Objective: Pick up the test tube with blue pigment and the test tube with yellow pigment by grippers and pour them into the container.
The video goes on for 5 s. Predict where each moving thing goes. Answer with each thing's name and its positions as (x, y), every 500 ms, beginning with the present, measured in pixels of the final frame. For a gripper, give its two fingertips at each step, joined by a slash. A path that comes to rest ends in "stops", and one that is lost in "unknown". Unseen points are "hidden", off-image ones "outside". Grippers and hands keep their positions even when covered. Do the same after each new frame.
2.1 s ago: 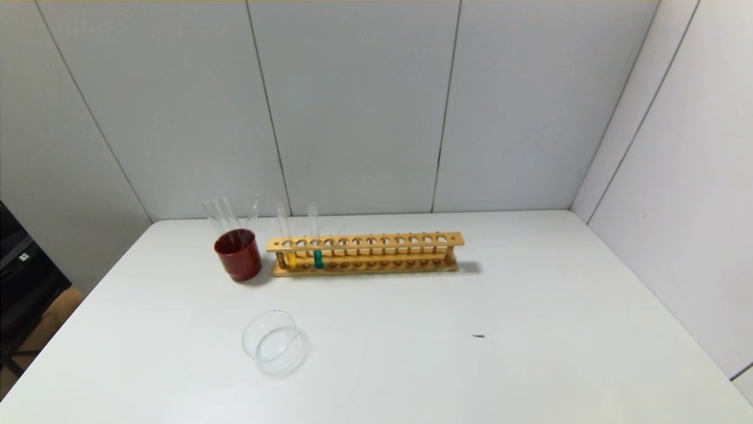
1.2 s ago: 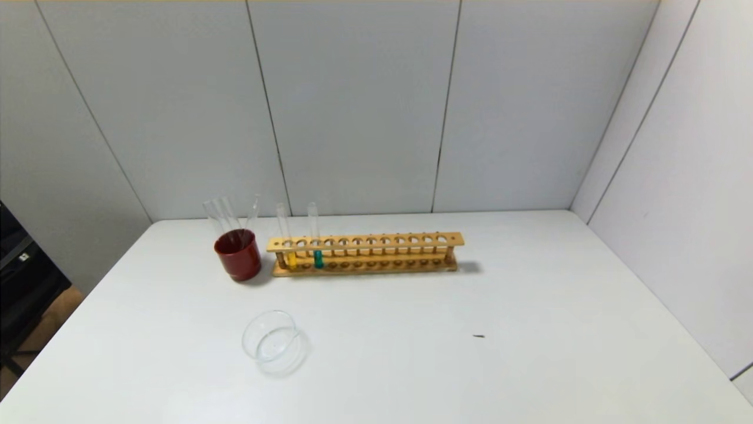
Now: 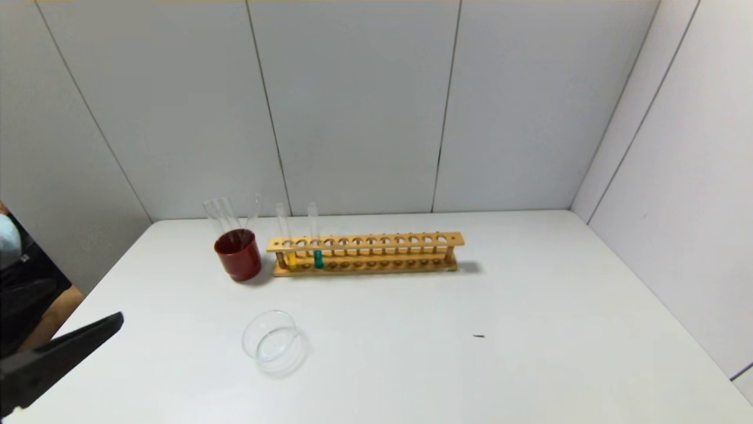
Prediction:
test tube with yellow pigment: (286, 237) (286, 237) (286, 237) (286, 237) (286, 237) (285, 236) (284, 236) (281, 227) (271, 206) (248, 199) (225, 238)
robot's left gripper: (61, 275)/(126, 299) (158, 230)/(211, 240) (212, 231)/(257, 240) (239, 229)/(281, 238) (256, 224)/(295, 232) (260, 221)/(299, 228) (280, 223)/(298, 227) (287, 221)/(293, 222) (278, 195)/(285, 197) (247, 186)/(255, 189) (230, 243)/(235, 252)

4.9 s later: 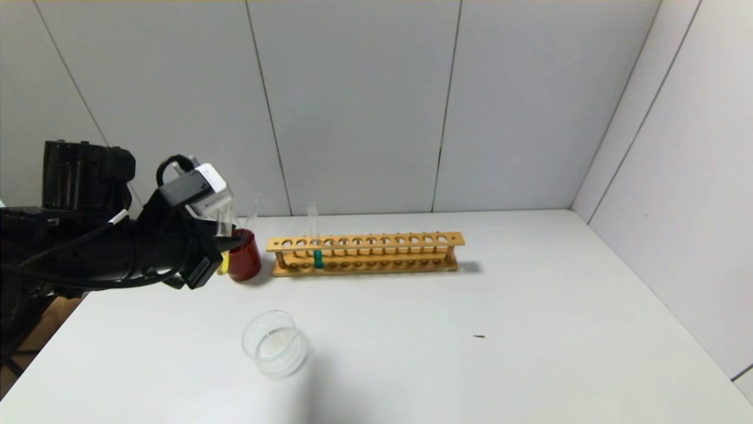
test tube with yellow pigment: (225, 233) (224, 251) (224, 269) (225, 283) (233, 283) (239, 282) (246, 273) (254, 266) (254, 267) (252, 264) (255, 259)
robot's left gripper: (232, 230)/(238, 237) (224, 257)/(226, 267) (222, 278)/(221, 288) (236, 267)/(233, 276) (251, 271)/(247, 279) (249, 274)/(244, 281) (255, 269)/(249, 275) (267, 261)/(261, 267) (263, 261)/(258, 267) (263, 258)/(257, 264) (268, 257)/(262, 262)

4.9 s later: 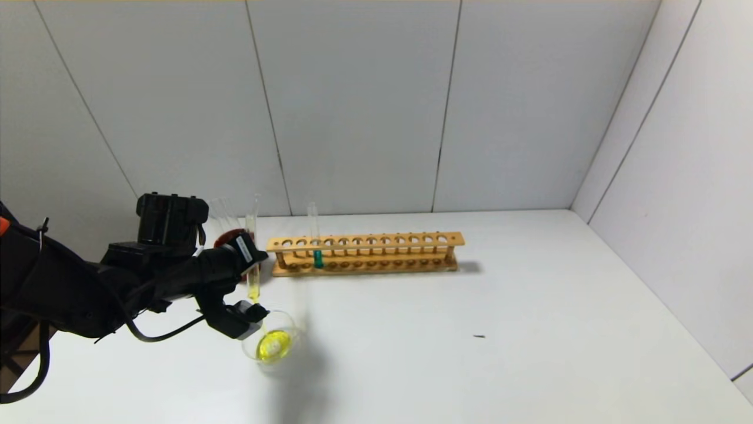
test tube with yellow pigment: (253, 259) (259, 258) (255, 255) (247, 252) (240, 234) (224, 198) (206, 196) (219, 212) (225, 224) (229, 230) (230, 232)
robot's left gripper: (264, 255)/(258, 259) (269, 254)/(263, 259) (267, 253)/(260, 258) (261, 251)/(254, 256) (235, 207)/(236, 216) (217, 170)/(226, 174) (205, 184)/(214, 186) (217, 200)/(225, 201) (219, 208)/(227, 209) (227, 217)/(234, 218) (227, 219)/(235, 220)

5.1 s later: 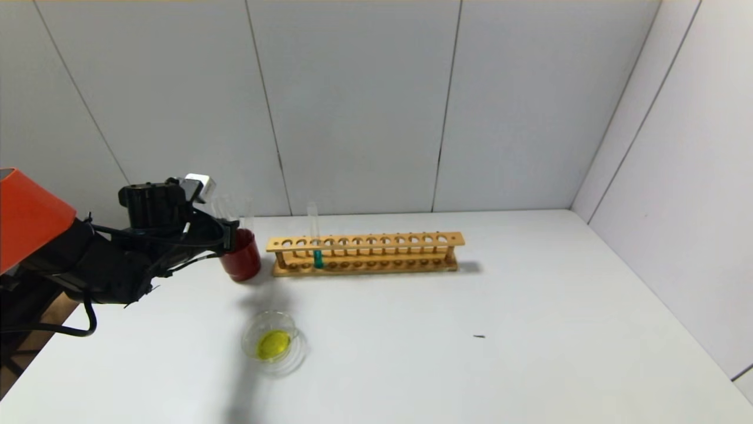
test tube with blue pigment: (315, 236) (315, 236) (315, 236) (315, 236) (315, 236) (315, 236) (315, 236) (315, 236) (315, 236) (314, 230) (309, 212)
robot's left gripper: (226, 218)/(236, 219) (213, 215)/(249, 220) (207, 208)/(251, 213) (201, 178)/(249, 185) (234, 186)/(284, 195) (270, 205)/(316, 213) (288, 216)/(330, 223) (296, 219)/(336, 226) (305, 222)/(333, 227) (315, 217)/(321, 218) (311, 198)/(318, 199)

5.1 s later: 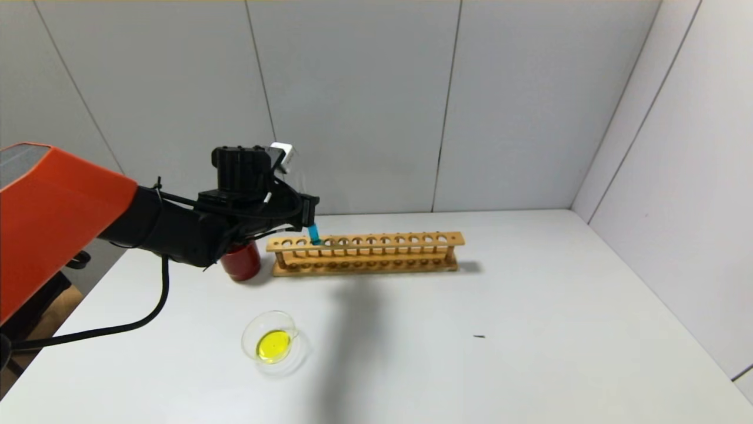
test tube with blue pigment: (308, 210) (292, 182) (249, 221) (241, 233) (231, 251) (230, 260) (235, 256) (241, 252) (242, 247) (237, 240) (234, 240)
robot's left gripper: (310, 192)/(317, 194) (297, 163)/(305, 166) (254, 211)/(259, 218) (259, 230)/(260, 239) (247, 252)/(245, 261) (242, 258)/(239, 267) (247, 253)/(242, 260) (251, 250)/(246, 256) (252, 246)/(247, 252) (247, 242)/(241, 248) (245, 242)/(240, 247)

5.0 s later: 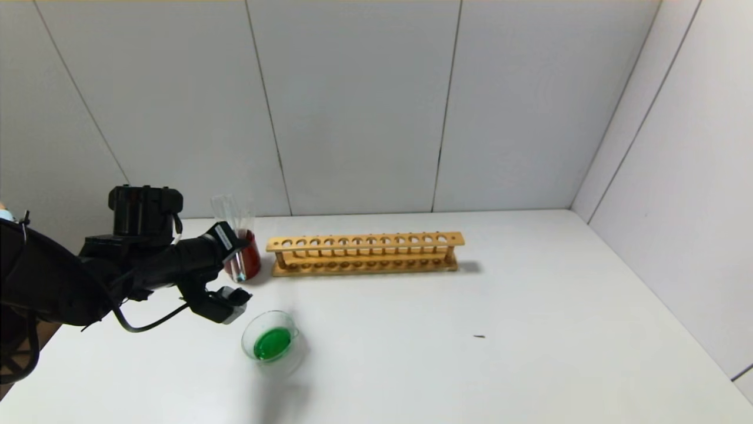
test tube with blue pigment: (234, 240) (237, 238) (236, 241) (226, 221) (209, 190) (194, 197) (212, 205) (223, 215) (228, 223) (231, 229) (233, 235)
robot's left gripper: (245, 242)/(240, 247) (247, 240)/(241, 245) (249, 239)/(244, 244) (233, 218)/(235, 227) (199, 171)/(208, 174) (199, 180)/(207, 181) (213, 188)/(221, 189) (222, 203)/(229, 204) (226, 211)/(233, 212) (224, 212)/(235, 213) (208, 204)/(247, 208)

